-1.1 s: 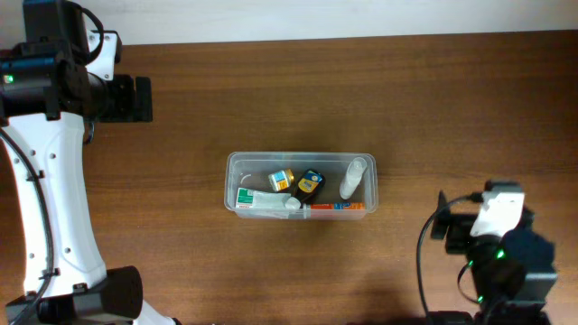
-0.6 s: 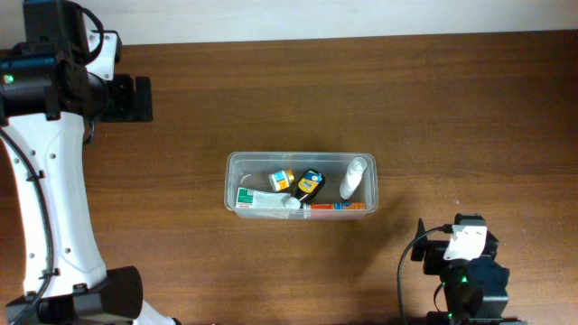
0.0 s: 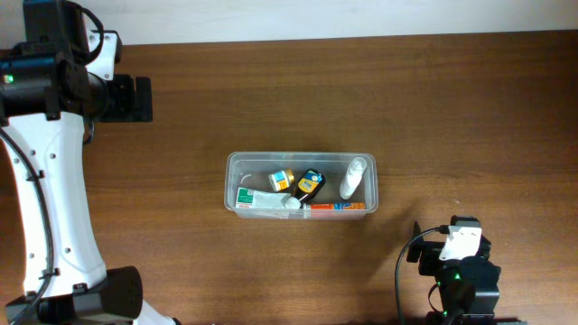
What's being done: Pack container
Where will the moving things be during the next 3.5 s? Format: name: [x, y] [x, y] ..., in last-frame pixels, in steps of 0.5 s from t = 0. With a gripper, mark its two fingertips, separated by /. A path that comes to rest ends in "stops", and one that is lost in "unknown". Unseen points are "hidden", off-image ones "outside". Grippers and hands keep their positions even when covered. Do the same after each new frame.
robot's left gripper: [90, 108]/[148, 108] [90, 108]/[148, 108] [96, 106]/[156, 109] [52, 133]/[133, 141] [127, 179]/[185, 190] [163, 207]/[212, 220] [171, 207]/[217, 219] [170, 204]/[216, 216]

